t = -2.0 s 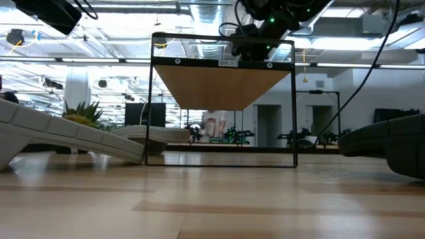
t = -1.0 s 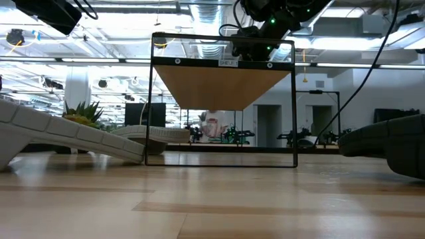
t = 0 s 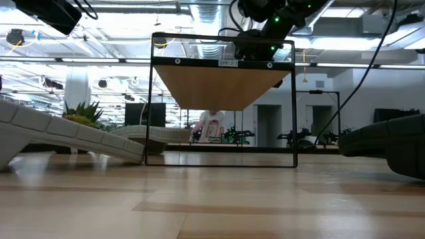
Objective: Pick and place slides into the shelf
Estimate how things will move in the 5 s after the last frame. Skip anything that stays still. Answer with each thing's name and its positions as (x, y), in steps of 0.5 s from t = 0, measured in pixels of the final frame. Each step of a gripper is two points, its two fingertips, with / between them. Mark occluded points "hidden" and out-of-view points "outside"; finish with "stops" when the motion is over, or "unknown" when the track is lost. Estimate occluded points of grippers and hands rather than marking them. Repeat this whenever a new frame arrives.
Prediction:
robot's right gripper: (245, 84)/(242, 77) (247, 87)/(244, 81) (247, 87)/(244, 80) (247, 86)/(245, 80) (245, 71)/(244, 68) outside (219, 27)/(219, 27) (207, 56)/(207, 56) (209, 68)/(209, 68) (207, 76)/(207, 76) (207, 90)/(207, 90)

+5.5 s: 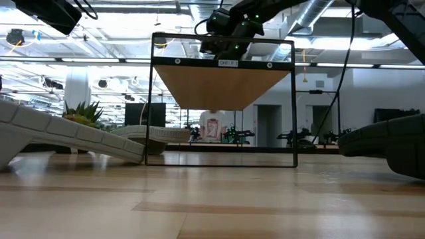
robot's right gripper: (208, 92)/(208, 92) (202, 88)/(202, 88) (200, 87)/(200, 87) (192, 32)/(192, 32) outside outside outside outside (344, 15)/(344, 15) (422, 40)/(421, 52) outside

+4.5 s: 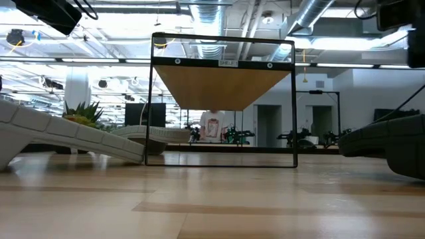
black slide sandal: (406, 144) (406, 144) (406, 144) (406, 144) (406, 144) (406, 144) (406, 144) (406, 144) (406, 144) (408, 141) (411, 134)
robot's right gripper: (422, 40)/(421, 52) outside outside (408, 116)/(407, 132) (387, 117)/(386, 131) (411, 121)/(408, 135) outside outside outside outside outside

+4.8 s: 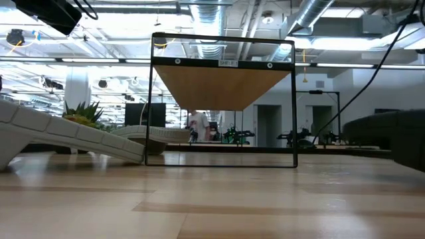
black slide sandal: (410, 136) (413, 131) (414, 128) (411, 134) (409, 138) (412, 129) (407, 126) (400, 97) (371, 66) (328, 43) (282, 40)
robot's right gripper: outside outside outside outside outside outside outside outside outside (348, 55)/(349, 55) (297, 58)/(297, 57)

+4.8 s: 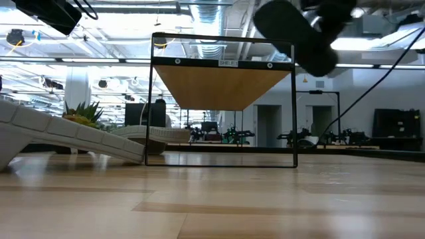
black slide sandal: (296, 38) (260, 43) (229, 47) (224, 52) (223, 60) (223, 60) (224, 62) (234, 65) (234, 65) hidden hidden
robot's right gripper: (319, 56)/(319, 56) (270, 63)/(270, 63) (250, 72)/(249, 71) (248, 75)/(247, 74) (248, 80)/(247, 78) (249, 78)/(249, 77) (246, 78)/(244, 74) (243, 76)/(241, 73) (243, 77)/(240, 73) stops

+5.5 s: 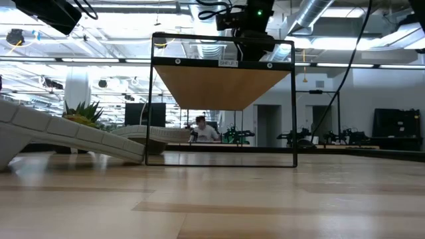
robot's right gripper: (242, 77)/(239, 72) (240, 64)/(239, 61) (230, 39)/(230, 39) (221, 68)/(221, 68) (212, 68)/(212, 68) (208, 70)/(208, 70) (207, 72)/(207, 72) (201, 61)/(201, 61) (207, 3)/(207, 3) (237, 9)/(237, 9) (273, 10)/(273, 10)

